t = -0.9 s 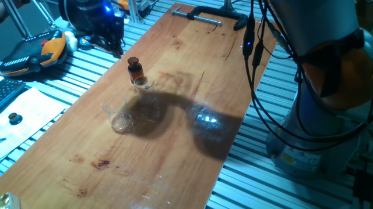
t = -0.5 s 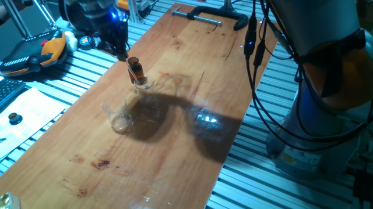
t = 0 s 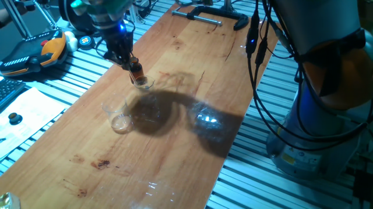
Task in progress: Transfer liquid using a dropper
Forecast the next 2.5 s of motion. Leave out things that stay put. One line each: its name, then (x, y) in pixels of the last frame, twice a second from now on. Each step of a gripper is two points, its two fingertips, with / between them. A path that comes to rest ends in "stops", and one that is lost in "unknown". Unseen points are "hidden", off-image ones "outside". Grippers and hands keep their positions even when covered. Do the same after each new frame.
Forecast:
clear plastic dropper: (133, 78) (136, 85) (137, 87) (141, 89) (142, 89) (144, 90)
gripper: (127, 68)/(128, 67) (129, 75)/(129, 74) (130, 78)/(133, 75) (128, 79)/(133, 74) (122, 72)/(126, 68) (118, 76)/(118, 75)

